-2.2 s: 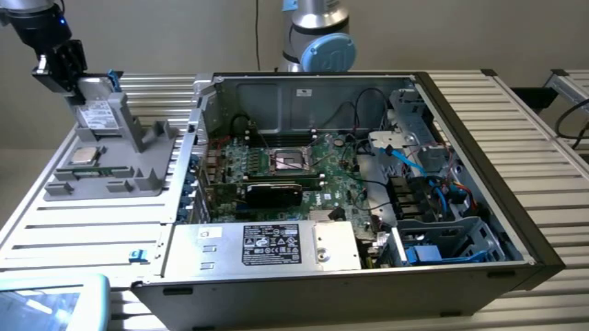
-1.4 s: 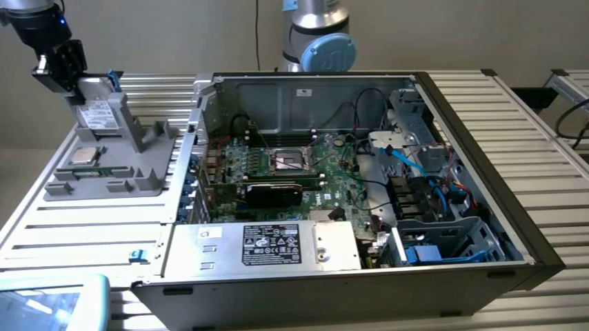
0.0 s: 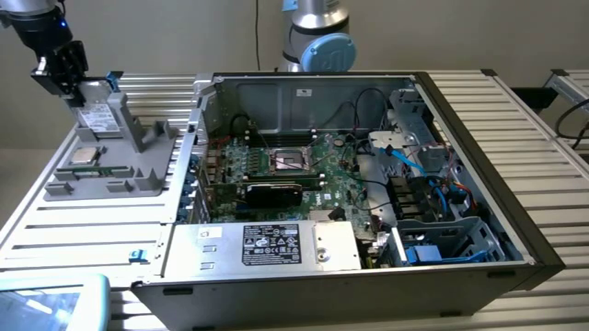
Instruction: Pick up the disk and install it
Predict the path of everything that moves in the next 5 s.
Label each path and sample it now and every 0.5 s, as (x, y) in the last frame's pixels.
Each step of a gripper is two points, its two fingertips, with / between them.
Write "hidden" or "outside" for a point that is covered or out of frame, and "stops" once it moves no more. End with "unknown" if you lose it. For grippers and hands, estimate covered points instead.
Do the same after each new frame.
hard disk in blue caddy: (98, 108) (98, 108) (98, 108) (98, 108) (98, 108) (97, 106) (95, 102) (92, 96) (89, 89) (85, 80) (81, 72)
gripper: (87, 97)/(80, 107) (87, 97)/(80, 107) (87, 98)/(81, 106) (86, 99)/(80, 107) (86, 99)/(80, 107) (85, 97)/(79, 105) (83, 92)/(77, 100) (80, 85)/(73, 93) (76, 79)/(70, 86) (73, 72)/(66, 79) (67, 62)/(60, 69)

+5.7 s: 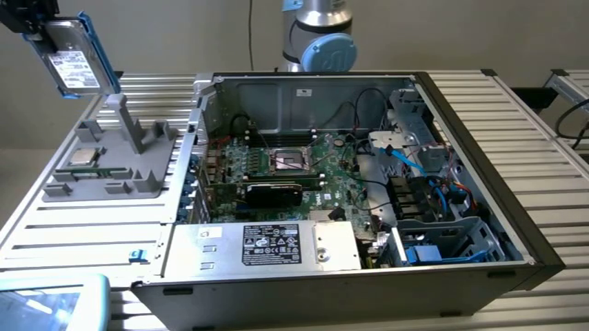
hard disk in blue caddy: (74, 56) (70, 46) (68, 37) (68, 29) (70, 21) (71, 15) (74, 10) (80, 8) (89, 5) (100, 2) (106, 1)
gripper: (59, 46)/(51, 53) (54, 35)/(46, 42) (52, 27)/(44, 34) (52, 18)/(43, 25) (53, 10)/(44, 17) (56, 3)/(47, 9) outside/(48, 6) outside/(54, 3) outside outside outside

